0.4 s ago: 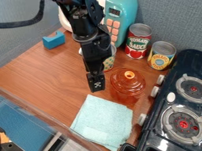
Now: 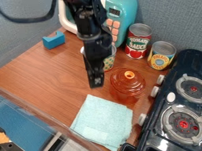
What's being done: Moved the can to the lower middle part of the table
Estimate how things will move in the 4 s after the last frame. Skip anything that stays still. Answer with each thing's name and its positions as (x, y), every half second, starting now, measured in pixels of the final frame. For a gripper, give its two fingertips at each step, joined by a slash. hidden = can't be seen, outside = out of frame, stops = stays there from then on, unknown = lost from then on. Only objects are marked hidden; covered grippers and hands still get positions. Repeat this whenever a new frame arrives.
green and yellow patterned can: (103, 56) (103, 56) (103, 56) (103, 56) (100, 57) (91, 60) (77, 63) (62, 74) (45, 84)
black robot gripper: (97, 87)/(95, 84) (109, 76)/(107, 73) (121, 64)/(119, 62) (126, 60)/(125, 58) (122, 61)/(120, 59) (108, 63)/(106, 61) (94, 62)/(92, 60) (81, 75)/(79, 72) (64, 83)/(62, 80)

